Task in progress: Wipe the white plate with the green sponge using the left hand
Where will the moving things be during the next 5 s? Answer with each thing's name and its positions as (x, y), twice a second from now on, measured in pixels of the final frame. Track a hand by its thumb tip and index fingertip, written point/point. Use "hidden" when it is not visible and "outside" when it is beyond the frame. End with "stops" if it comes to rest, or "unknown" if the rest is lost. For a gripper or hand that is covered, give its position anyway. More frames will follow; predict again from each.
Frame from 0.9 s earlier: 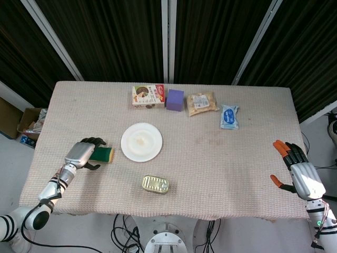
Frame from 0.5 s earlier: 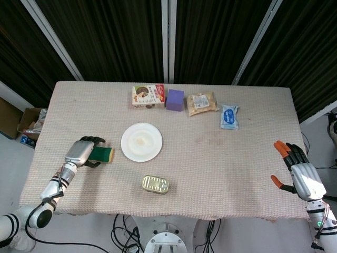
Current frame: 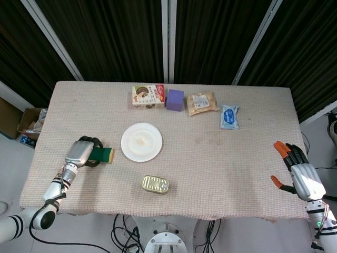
green and yellow sponge: (101, 154) (100, 154) (110, 147) (122, 140) (133, 139) (140, 139) (142, 138) (139, 136) (137, 137) (137, 135) (132, 129)
left robot hand: (99, 162)/(102, 147) (99, 160)/(100, 150) (108, 151)/(112, 140) (119, 144)/(126, 134) (130, 142)/(138, 135) (138, 142)/(145, 136) (140, 140)/(147, 134) (136, 138)/(144, 132) (135, 139)/(142, 133) (134, 138)/(142, 132) (130, 133)/(136, 123)
right robot hand: (272, 177)/(274, 144) (272, 177)/(275, 144) (273, 177)/(276, 145) (274, 177)/(277, 145) (275, 177)/(277, 144) (276, 177)/(280, 145) stops

